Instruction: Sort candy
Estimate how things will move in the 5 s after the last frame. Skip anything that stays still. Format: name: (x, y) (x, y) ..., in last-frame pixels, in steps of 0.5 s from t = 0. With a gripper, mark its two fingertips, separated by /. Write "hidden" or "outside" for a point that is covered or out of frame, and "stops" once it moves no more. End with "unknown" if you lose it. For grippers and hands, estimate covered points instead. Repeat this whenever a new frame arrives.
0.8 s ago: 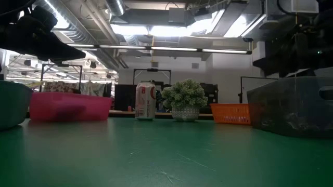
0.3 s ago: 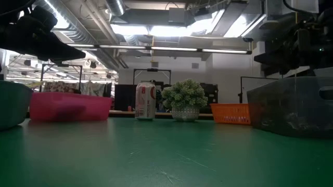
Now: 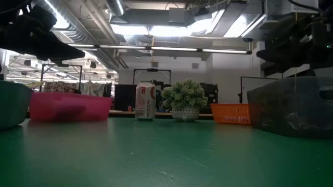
robot's left gripper: (83, 53)/(83, 53) (83, 53)/(83, 53) (83, 53)/(83, 53) (83, 53)/(83, 53) (83, 53)/(83, 53) (83, 53)/(83, 53) (82, 39)/(82, 39) stops

